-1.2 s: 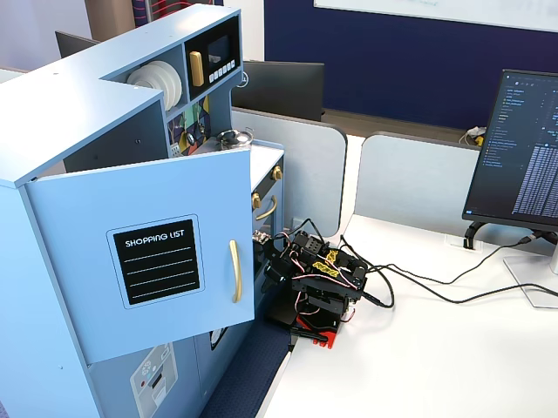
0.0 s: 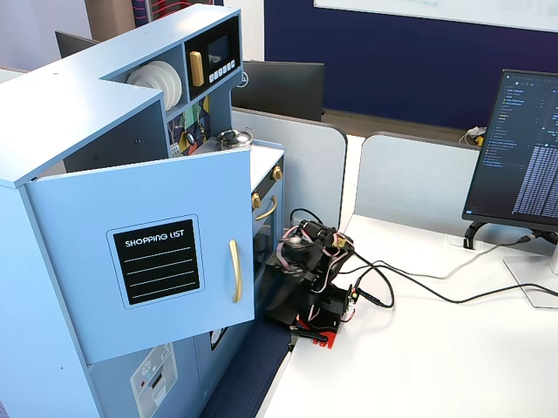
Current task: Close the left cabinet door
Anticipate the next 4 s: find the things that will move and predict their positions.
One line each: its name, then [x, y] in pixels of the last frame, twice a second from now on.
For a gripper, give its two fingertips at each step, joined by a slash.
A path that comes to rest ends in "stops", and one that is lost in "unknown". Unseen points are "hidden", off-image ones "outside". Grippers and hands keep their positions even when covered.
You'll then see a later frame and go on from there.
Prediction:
blue cabinet door with shopping list: [154, 253] [154, 253] [154, 253] [153, 250] [137, 235] [127, 230] [119, 227] [113, 225] [113, 225]
black robot gripper: [280, 255]/[291, 246] [279, 321]/[292, 326] [273, 352]/[284, 361] [247, 350]/[258, 358] [193, 301]/[201, 312] [200, 275]/[207, 281] [224, 258]/[230, 257] [244, 245]/[249, 238] [247, 244]/[253, 237]

